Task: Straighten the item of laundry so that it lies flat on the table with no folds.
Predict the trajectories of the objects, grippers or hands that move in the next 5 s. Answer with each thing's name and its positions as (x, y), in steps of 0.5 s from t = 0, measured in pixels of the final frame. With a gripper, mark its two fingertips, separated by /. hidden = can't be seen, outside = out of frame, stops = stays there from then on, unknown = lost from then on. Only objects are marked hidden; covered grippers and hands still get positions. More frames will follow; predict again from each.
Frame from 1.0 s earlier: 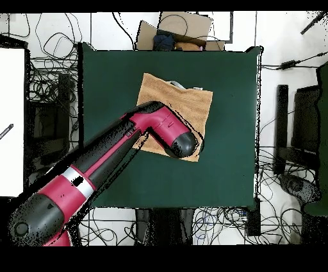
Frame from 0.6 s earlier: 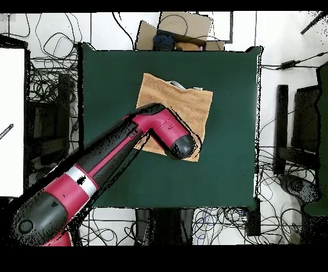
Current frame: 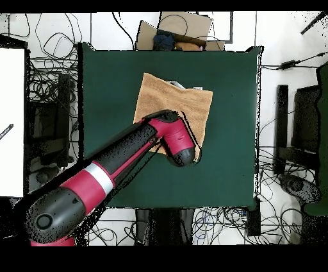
orange towel: (171, 119) (171, 119) (171, 119) (171, 119) (171, 119) (171, 119) (171, 119) (171, 119) (169, 122) (168, 125) (168, 125)
robot gripper: (173, 144)/(181, 144) (174, 144)/(182, 144) (175, 144)/(183, 144) (176, 143)/(184, 143) (178, 132)/(186, 132) (182, 120)/(190, 120) (182, 118)/(190, 118) (184, 117)/(189, 117) (180, 127)/(183, 127) (176, 135)/(179, 135) (176, 130)/(183, 130)

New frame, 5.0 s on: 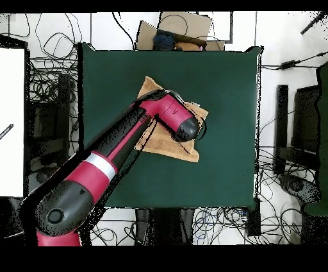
robot gripper: (176, 130)/(183, 130) (188, 116)/(196, 117) (189, 116)/(197, 118) (182, 125)/(190, 126) (180, 128)/(189, 129) (185, 129)/(193, 130) (203, 130)/(210, 133) (211, 138)/(218, 141) (216, 144)/(223, 147) (221, 152)/(230, 155) (221, 153)/(230, 156)

